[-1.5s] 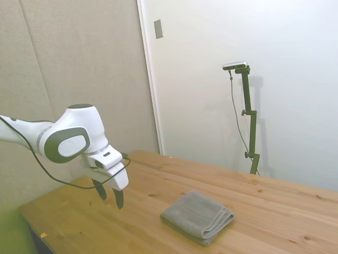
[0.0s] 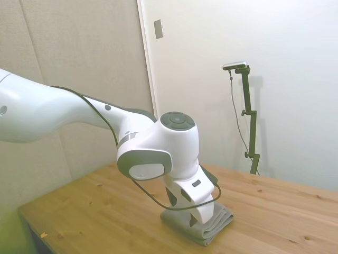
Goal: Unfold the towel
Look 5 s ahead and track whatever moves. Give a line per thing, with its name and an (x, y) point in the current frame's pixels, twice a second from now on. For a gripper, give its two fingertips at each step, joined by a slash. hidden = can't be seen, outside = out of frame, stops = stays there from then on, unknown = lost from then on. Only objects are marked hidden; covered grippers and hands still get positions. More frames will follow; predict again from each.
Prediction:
gray towel: (197, 217) (197, 217) (197, 217) (197, 217) (197, 217) (197, 217) (197, 217) (196, 217) (193, 213) (188, 207) (186, 207)
gripper: (192, 226)/(176, 207) (204, 233)/(187, 212) (210, 240)/(194, 217) (202, 238)/(187, 216) (207, 241)/(191, 219) (207, 242)/(193, 223) (203, 234)/(195, 223) (201, 228)/(199, 226) (194, 197)/(194, 197) (163, 177)/(163, 177) (146, 174)/(146, 174)

